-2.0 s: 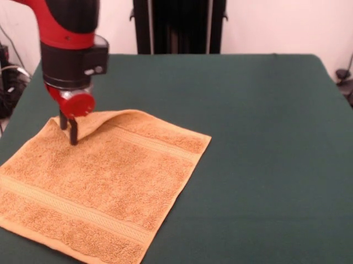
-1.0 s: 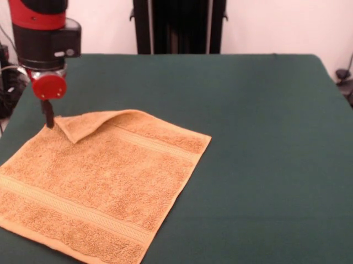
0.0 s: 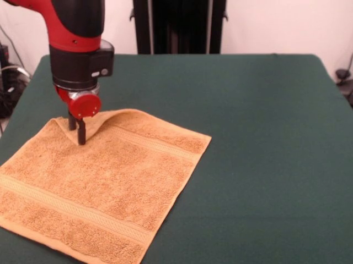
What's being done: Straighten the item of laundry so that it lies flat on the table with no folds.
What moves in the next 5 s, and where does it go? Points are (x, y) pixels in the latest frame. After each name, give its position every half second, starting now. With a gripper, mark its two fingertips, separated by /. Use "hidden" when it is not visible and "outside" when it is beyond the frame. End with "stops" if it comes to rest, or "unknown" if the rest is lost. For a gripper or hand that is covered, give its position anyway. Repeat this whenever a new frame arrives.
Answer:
orange towel: (94, 184) (94, 184) (93, 185) (93, 185) (93, 184) (90, 170) (83, 180) stops
gripper: (79, 146)/(72, 135) (75, 149)/(69, 138) (68, 143)/(68, 143) (67, 142)/(67, 142) (56, 115)/(56, 115) (25, 82)/(25, 81) (3, 76)/(1, 66) (4, 76)/(3, 67) (24, 99)/(20, 88) (23, 129)/(19, 115) outside

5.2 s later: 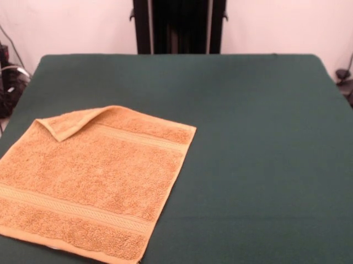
gripper: outside outside outside outside outside outside (2, 197)/outside (49, 193)/(41, 180) (70, 187)/(63, 174) (56, 172)/(53, 160) (42, 165)/(41, 153)

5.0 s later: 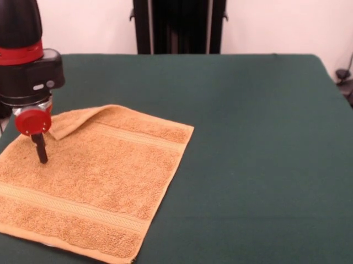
gripper: (43, 165)/(41, 153) (47, 163)/(45, 151) (69, 159)/(64, 148) (78, 158)/(73, 146) (78, 153)/(73, 142) (76, 153)/(73, 143) (78, 149)/(75, 139) (83, 136)/(80, 126) (73, 124)/(72, 114) (47, 121)/(47, 111) outside

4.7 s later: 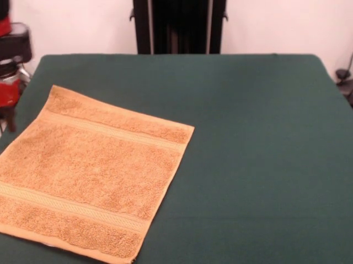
gripper: (16, 132)/(16, 120) outside outside outside outside outside outside outside outside (21, 128)/(18, 115) (24, 126)/(22, 113)

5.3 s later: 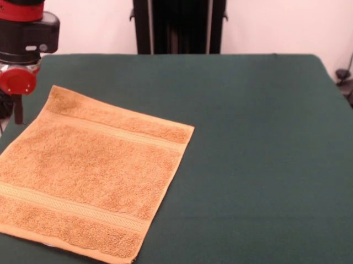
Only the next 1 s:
gripper: (17, 125)/(17, 113) (24, 137)/(24, 125) (32, 144)/(31, 132)

